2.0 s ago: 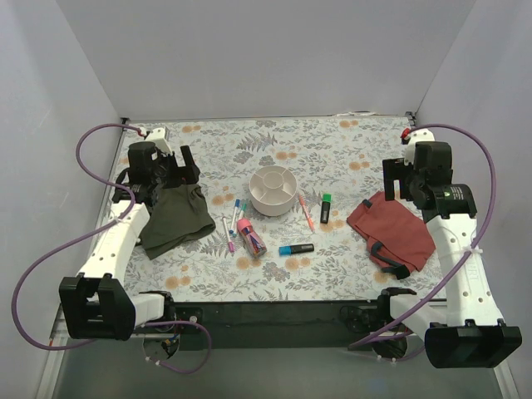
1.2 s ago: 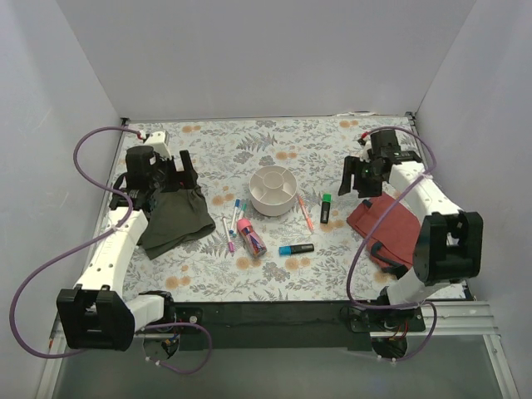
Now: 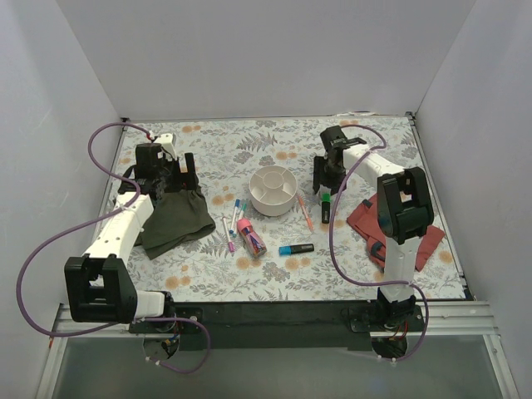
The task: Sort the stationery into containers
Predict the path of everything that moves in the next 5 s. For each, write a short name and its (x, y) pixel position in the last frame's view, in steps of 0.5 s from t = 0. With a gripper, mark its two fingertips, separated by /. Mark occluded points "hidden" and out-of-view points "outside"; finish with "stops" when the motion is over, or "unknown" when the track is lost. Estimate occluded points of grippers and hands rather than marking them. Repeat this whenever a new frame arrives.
green-capped black highlighter: (325, 209) (325, 209) (327, 209) (323, 170) (298, 156) (285, 151) (287, 157) (286, 164) (288, 176) (288, 181) (288, 181)
robot's right gripper: (317, 192)/(332, 194) (321, 200)/(333, 201) (324, 200)/(331, 200) (319, 162)/(323, 162) (280, 139)/(285, 137) (280, 139)/(285, 136) (284, 149)/(289, 146) (282, 156)/(287, 154) (278, 166)/(293, 158) (286, 177)/(302, 155) (292, 248)/(288, 224)

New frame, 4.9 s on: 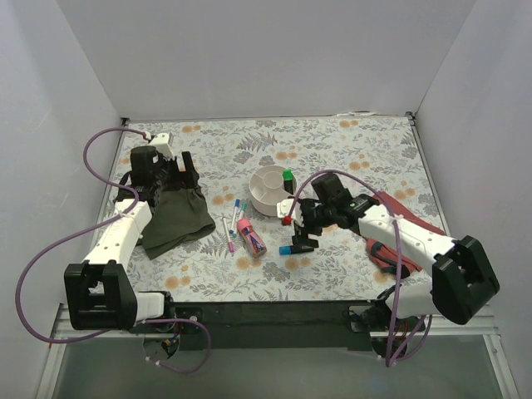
blue-capped black highlighter: (296, 249) (296, 249) (296, 249) (296, 249) (295, 246) (289, 218) (300, 174) (291, 161) (287, 163) (286, 165) (289, 179)
robot's left gripper: (173, 177)/(198, 175) (184, 190)/(208, 189) (186, 192)/(209, 192) (186, 192)/(209, 192) (186, 192)/(209, 192) (186, 191)/(210, 191) (188, 187)/(210, 187) (186, 183)/(208, 183) stops
robot's right gripper: (293, 243)/(290, 218) (285, 258)/(276, 239) (286, 256)/(279, 242) (285, 256)/(279, 242) (285, 254)/(282, 247) (276, 228)/(275, 221) (292, 160)/(297, 155) (285, 149)/(290, 145) (281, 153)/(286, 149) stops

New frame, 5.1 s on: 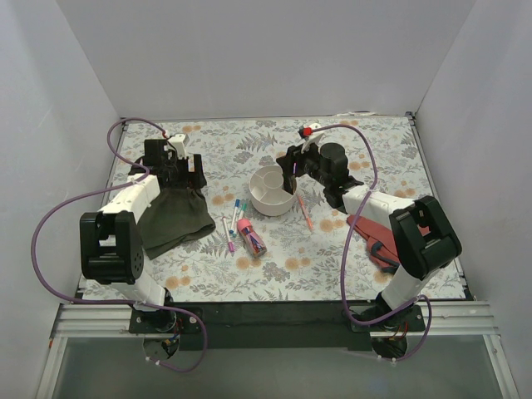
orange pen: (306, 213) (306, 213) (306, 213) (306, 213) (306, 213) (306, 213) (308, 213) (312, 207) (305, 181) (282, 160) (265, 160)
robot's left gripper: (183, 182)/(206, 182) (183, 179)/(206, 179) (182, 170)/(206, 172) (187, 187)/(208, 187) (189, 195)/(209, 194) (188, 195)/(209, 194) (188, 191)/(208, 191) (188, 186)/(209, 185) (208, 156)/(222, 156) (233, 148)/(239, 146) (239, 140)/(244, 139)
robot's right gripper: (278, 158)/(289, 152) (278, 162)/(293, 154) (278, 175)/(292, 161) (296, 194)/(312, 184) (309, 211)/(318, 207) (304, 215)/(312, 211) (306, 213)/(309, 212) (321, 210)/(321, 210) (310, 180)/(310, 180) (283, 160)/(283, 160) (267, 161)/(267, 161)

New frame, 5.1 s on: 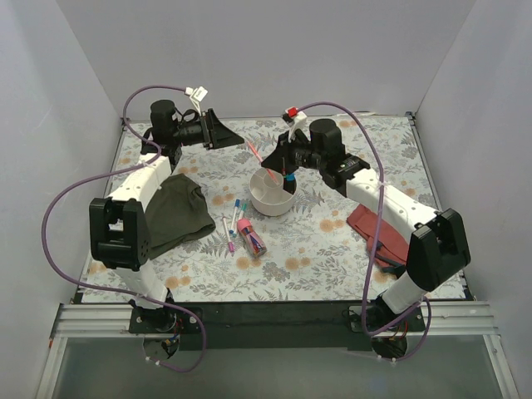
orange pen: (262, 162) (258, 165) (257, 165) (256, 163) (252, 153) (247, 144) (251, 147) (256, 146) (262, 155) (267, 165) (262, 174)
robot's left gripper: (240, 140)/(245, 140) (244, 140)/(247, 139) (246, 140)/(248, 140) (247, 141)/(248, 141) (246, 130)/(247, 131) (242, 124)/(244, 126) (247, 127)/(248, 128) (251, 129)/(253, 130) (259, 138)/(261, 138) (267, 145)/(270, 147) (239, 129)/(249, 131)
robot's right gripper: (264, 161)/(264, 161) (259, 164)/(259, 164) (256, 162)/(256, 162) (255, 160)/(255, 160) (266, 169)/(276, 161) (296, 172)/(307, 164) (301, 173)/(313, 166) (302, 177)/(314, 170) (306, 185)/(318, 178) (311, 186)/(323, 179) (312, 185)/(324, 178)

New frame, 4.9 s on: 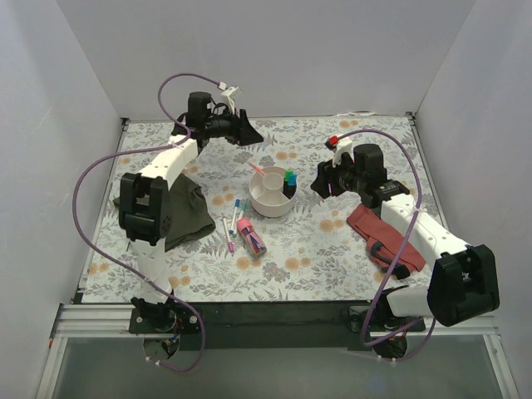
blue-capped white marker: (234, 216) (234, 216) (234, 216) (234, 216) (234, 216) (229, 215) (233, 197) (248, 155) (257, 148) (258, 156) (258, 166)
pink-capped white marker: (228, 235) (228, 235) (228, 235) (228, 235) (228, 235) (217, 237) stops
robot's left gripper: (256, 136)/(263, 138) (217, 175)/(229, 175) (224, 196)/(233, 196) (227, 202)/(236, 202) (233, 202)/(239, 203) (233, 203)/(236, 203) (240, 177)/(243, 178) (250, 142)/(253, 143) (256, 133)/(259, 135) (259, 143)/(261, 144) (258, 150)/(260, 151)
robot's right gripper: (312, 185)/(324, 178) (315, 185)/(327, 178) (320, 186)/(333, 179) (325, 187)/(338, 181) (327, 189)/(341, 184) (329, 189)/(342, 184) (333, 192)/(347, 186) (335, 193)/(349, 187) (334, 195)/(348, 188) stops

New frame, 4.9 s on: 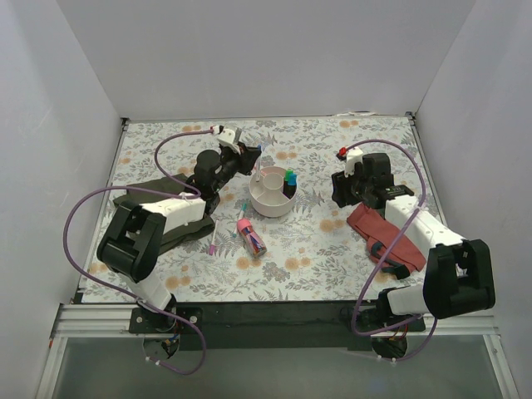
green-capped black highlighter: (288, 182) (288, 182) (288, 182) (288, 182) (288, 182) (288, 183) (288, 189) (286, 193) stops
blue-capped black highlighter: (291, 186) (291, 186) (291, 186) (291, 186) (291, 186) (291, 187) (289, 194) (284, 198) stops
orange pen: (262, 174) (263, 173) (263, 172) (263, 172) (263, 172) (265, 172) (272, 170) (279, 170) stops
blue-capped white marker: (258, 164) (258, 179) (258, 184) (258, 184) (258, 184) (259, 183) (264, 178) (268, 176) stops
teal-capped white marker: (239, 220) (239, 220) (239, 220) (239, 220) (239, 220) (239, 220) (238, 217) (228, 198) (248, 168) (264, 155) (269, 155)
robot's left gripper: (258, 149)/(260, 150) (250, 152)/(262, 156) (224, 141)/(244, 147) (224, 199)/(242, 203) (229, 209)/(241, 212) (235, 206)/(245, 209) (240, 205)/(244, 206) (232, 192)/(235, 193) (253, 141)/(255, 143) (271, 136)/(273, 138) (274, 140)/(276, 141)

